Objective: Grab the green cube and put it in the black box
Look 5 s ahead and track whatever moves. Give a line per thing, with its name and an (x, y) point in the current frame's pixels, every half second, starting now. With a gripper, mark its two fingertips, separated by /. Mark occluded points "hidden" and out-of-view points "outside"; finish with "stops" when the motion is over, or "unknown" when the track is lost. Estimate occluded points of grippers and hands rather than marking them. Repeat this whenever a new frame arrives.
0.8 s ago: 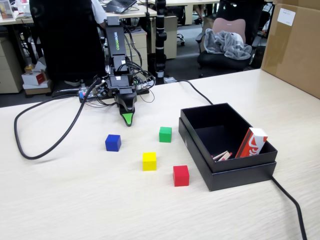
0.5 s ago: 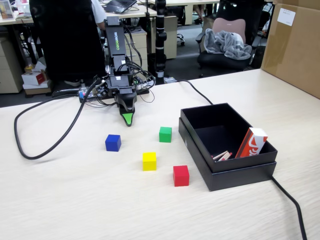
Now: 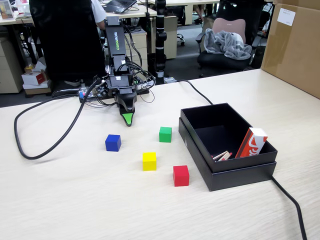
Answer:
green cube: (166, 134) (166, 134) (166, 134) (166, 134) (166, 134) (166, 134) (166, 134) (165, 134) (166, 125) (186, 96) (208, 121)
black robot gripper: (129, 125)/(130, 112) (129, 125)/(130, 112) (130, 122)/(131, 112) (131, 119)/(133, 112) (139, 110)/(142, 107) (156, 107)/(158, 106) (165, 121)/(166, 125) (163, 131)/(164, 140) (166, 126)/(168, 133) (185, 99)/(191, 100) (206, 124)/(214, 121)

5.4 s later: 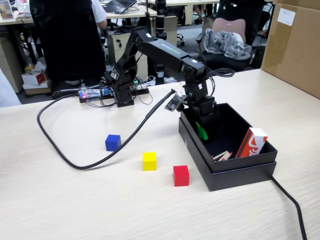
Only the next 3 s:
black robot gripper: (204, 139)/(212, 139) (204, 128)/(219, 124) (177, 124)/(187, 119) (149, 120)/(154, 113) (137, 123)/(138, 111) stops

